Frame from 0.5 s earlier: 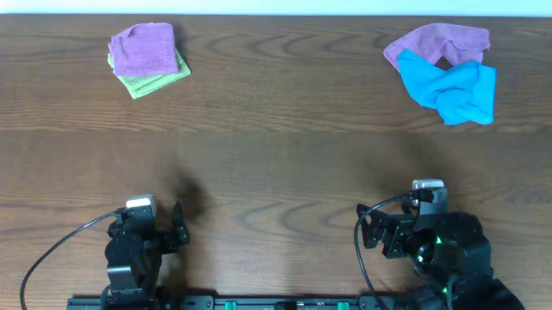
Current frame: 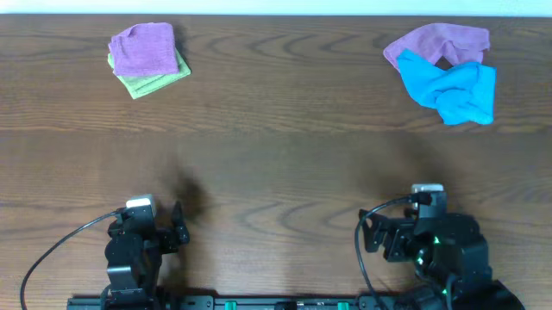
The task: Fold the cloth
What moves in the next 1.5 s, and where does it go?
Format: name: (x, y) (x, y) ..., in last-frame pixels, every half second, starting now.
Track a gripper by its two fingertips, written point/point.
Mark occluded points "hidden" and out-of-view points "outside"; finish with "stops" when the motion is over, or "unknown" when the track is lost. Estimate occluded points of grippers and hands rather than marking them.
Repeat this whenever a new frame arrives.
robot's right gripper: (362, 212)/(403, 211) (390, 204)/(436, 207) (387, 209)/(432, 209) (387, 210)/(432, 209)

